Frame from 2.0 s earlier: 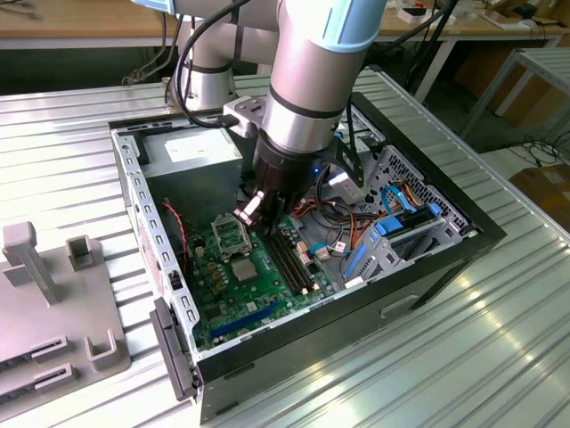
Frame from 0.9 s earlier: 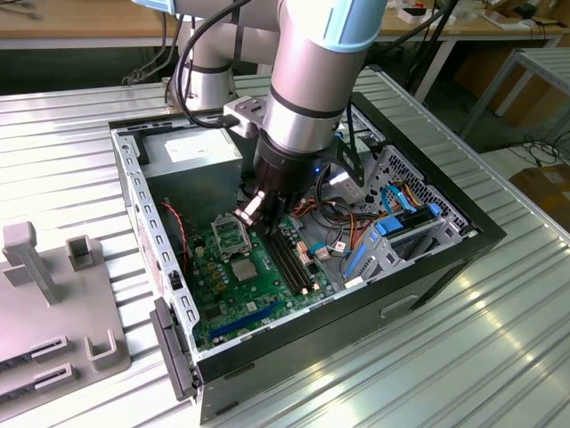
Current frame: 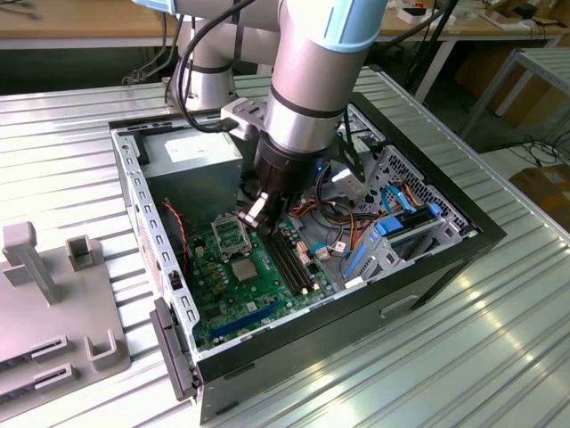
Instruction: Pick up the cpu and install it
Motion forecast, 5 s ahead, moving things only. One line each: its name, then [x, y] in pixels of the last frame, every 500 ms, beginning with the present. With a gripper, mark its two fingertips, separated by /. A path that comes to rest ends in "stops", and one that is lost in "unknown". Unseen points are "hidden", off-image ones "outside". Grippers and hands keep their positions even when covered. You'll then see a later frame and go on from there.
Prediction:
gripper: [266, 239]/[265, 239] [266, 239]/[266, 239] [266, 239]/[266, 239] [266, 239]/[266, 239] [266, 239]/[266, 239] [266, 239]/[266, 239] [267, 239]/[267, 239] [269, 234]/[269, 235] [271, 229]/[271, 230] stops

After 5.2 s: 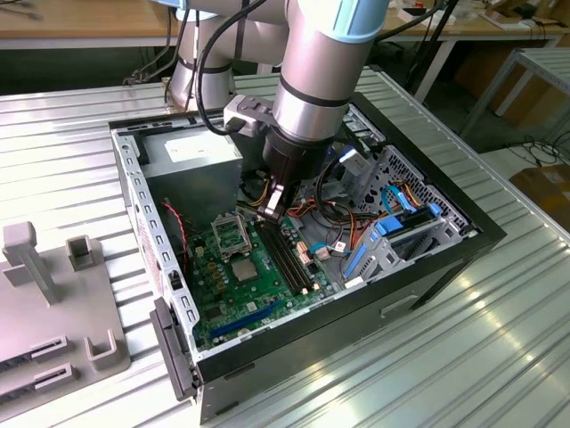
gripper: [273, 227]/[273, 228] [273, 227]/[272, 227] [272, 225]/[272, 226] [271, 220]/[271, 220] [270, 214]/[270, 214] [267, 211]/[267, 212] [265, 210]/[265, 210] [263, 207]/[263, 207] [261, 208]/[261, 208] [257, 212]/[257, 212] [256, 213]/[256, 213]

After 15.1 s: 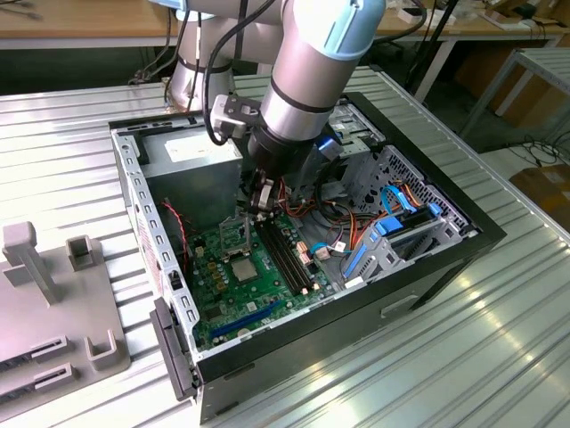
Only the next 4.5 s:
gripper: [251, 211]/[251, 211] [251, 211]/[251, 211] [251, 211]/[251, 211] [251, 211]/[251, 212] [254, 216]/[254, 216] [254, 217]/[254, 217] [255, 218]/[255, 218] [255, 219]/[255, 219] stops

